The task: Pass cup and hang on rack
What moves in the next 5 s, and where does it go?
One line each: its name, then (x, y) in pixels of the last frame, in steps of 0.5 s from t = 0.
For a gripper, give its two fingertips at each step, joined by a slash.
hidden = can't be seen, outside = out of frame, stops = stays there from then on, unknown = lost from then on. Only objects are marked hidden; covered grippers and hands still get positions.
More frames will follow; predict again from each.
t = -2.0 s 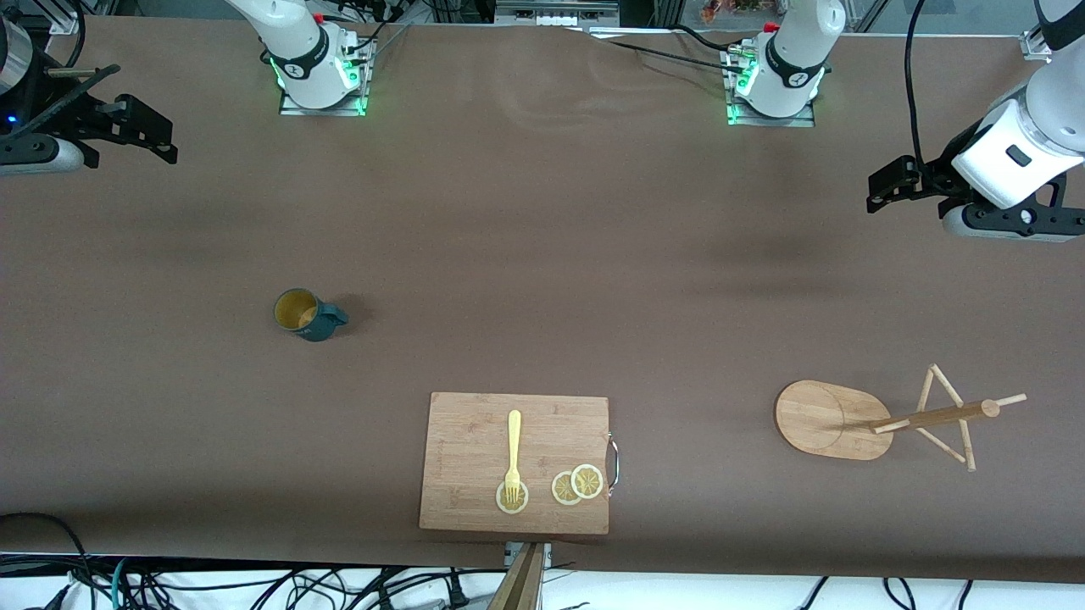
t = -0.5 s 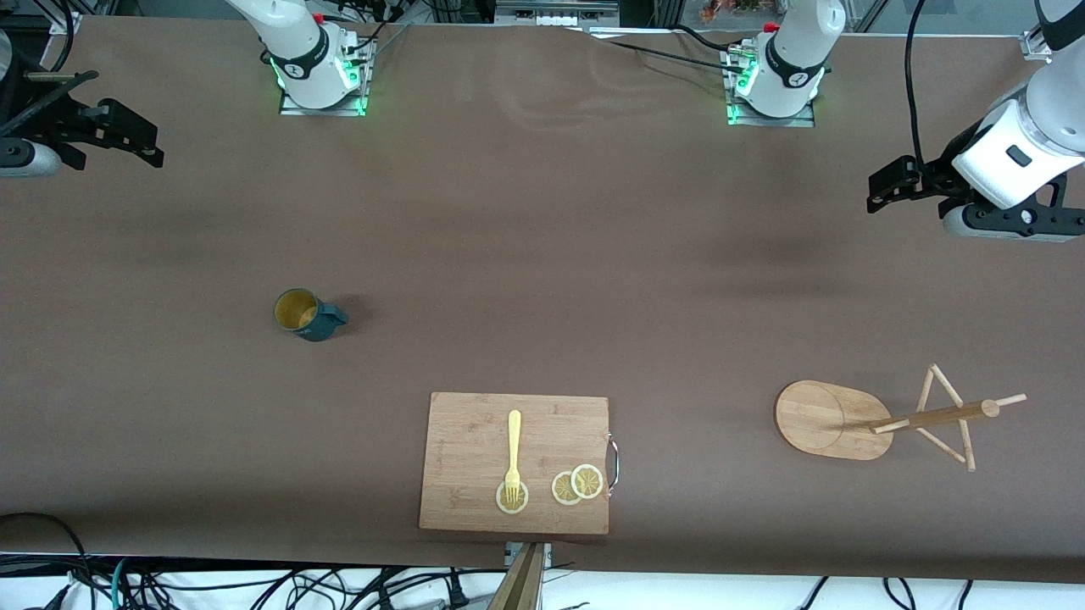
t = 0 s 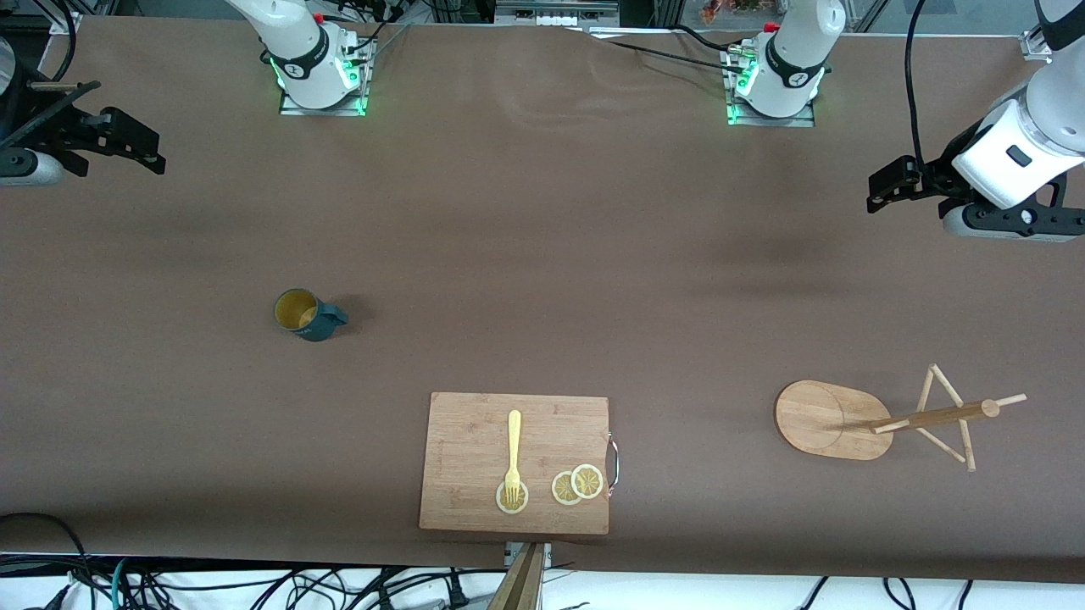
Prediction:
teal cup with yellow interior: (309, 315) (309, 315) (309, 315) (309, 315) (309, 315) (309, 315) (321, 318) (354, 326) (460, 313) (573, 291) (613, 280)
robot's right gripper: (90, 171)/(160, 169) (181, 270)/(237, 266) (241, 338)/(290, 334) (260, 335)/(305, 331) (246, 328)/(294, 323) (254, 310)/(299, 306) (280, 322)/(300, 320) (317, 331)/(319, 331) (430, 325)/(432, 325) (549, 307)/(551, 306) (606, 271)/(607, 271)

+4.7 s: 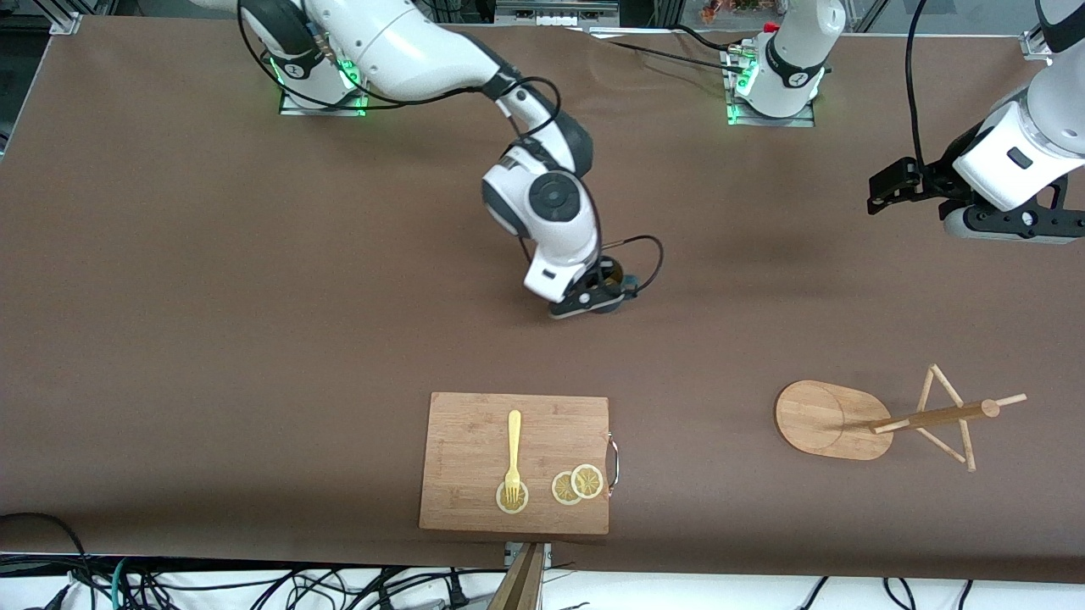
teal cup with yellow interior: (609, 283) (616, 278) (623, 273) stops
robot's left gripper: (871, 207)/(937, 212) (871, 207)/(937, 212) (867, 202)/(932, 207) (848, 181)/(910, 199) (843, 179)/(893, 215) (820, 205)/(845, 254) (768, 243)/(778, 292) (723, 272)/(725, 318) (686, 260)/(685, 304) (658, 247)/(660, 290) (643, 256)/(644, 283)
robot's right gripper: (579, 293)/(581, 292) (608, 270)/(609, 269) (606, 272)/(612, 270) (602, 280)/(620, 275) (564, 299)/(618, 288) (373, 324)/(434, 324) (189, 271)/(253, 269) (119, 224)/(183, 223) (129, 228)/(194, 224) (123, 227)/(189, 224) (117, 226)/(181, 224)

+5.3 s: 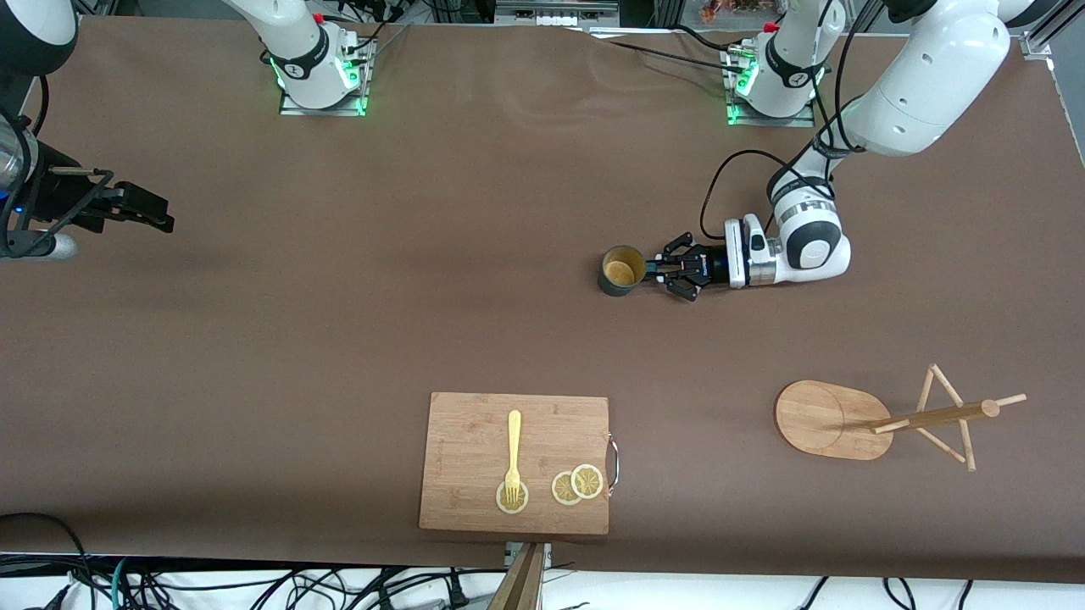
teal cup with yellow interior: (624, 271) (660, 262) (695, 253) (747, 261) (808, 280) (860, 300) (892, 313) (901, 326) (929, 340) (932, 354) (939, 368)
robot's left gripper: (641, 267)/(642, 277) (641, 264)/(642, 274) (700, 247)/(700, 258) (779, 244)/(777, 254) (856, 274)/(853, 281) (892, 302)/(887, 304) (926, 311)/(920, 311) (932, 324)/(926, 323) (960, 337)/(953, 336) (966, 352)/(960, 351) (971, 365)/(965, 364)
robot's right gripper: (105, 226)/(168, 226) (110, 224)/(174, 223) (111, 223)/(174, 222) (111, 224)/(175, 223) (115, 236)/(180, 234) stops

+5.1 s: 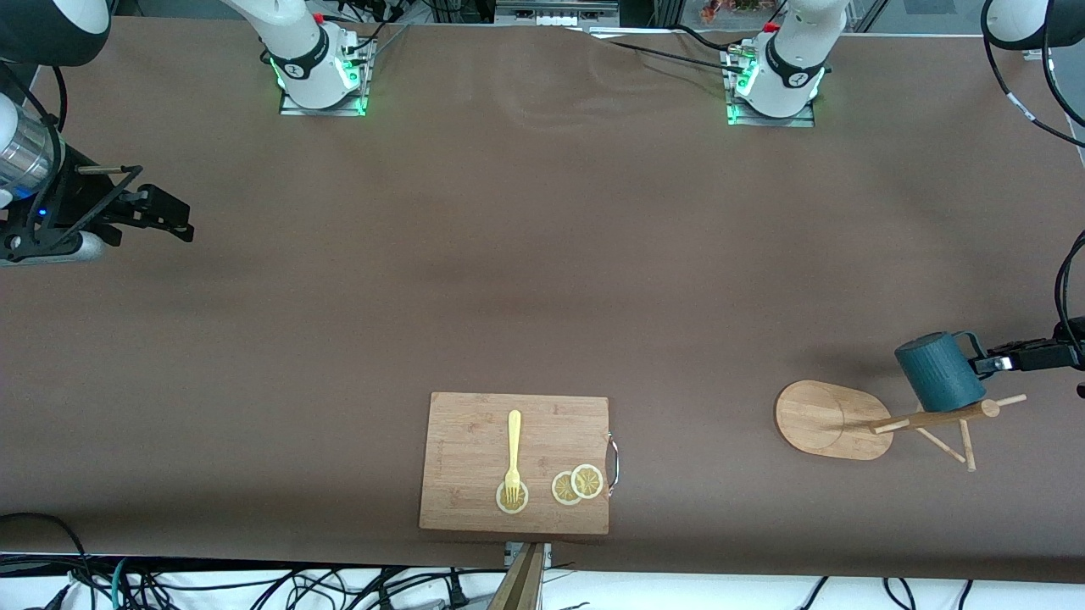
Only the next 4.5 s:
robot's left gripper: (973, 367)/(966, 366) (973, 370)/(964, 368) (999, 369)/(968, 364) (980, 337)/(978, 337) (920, 306)/(965, 319) (914, 263)/(972, 282) (903, 247)/(967, 270) (919, 233)/(986, 247) (902, 219)/(967, 229) (901, 220)/(965, 230)

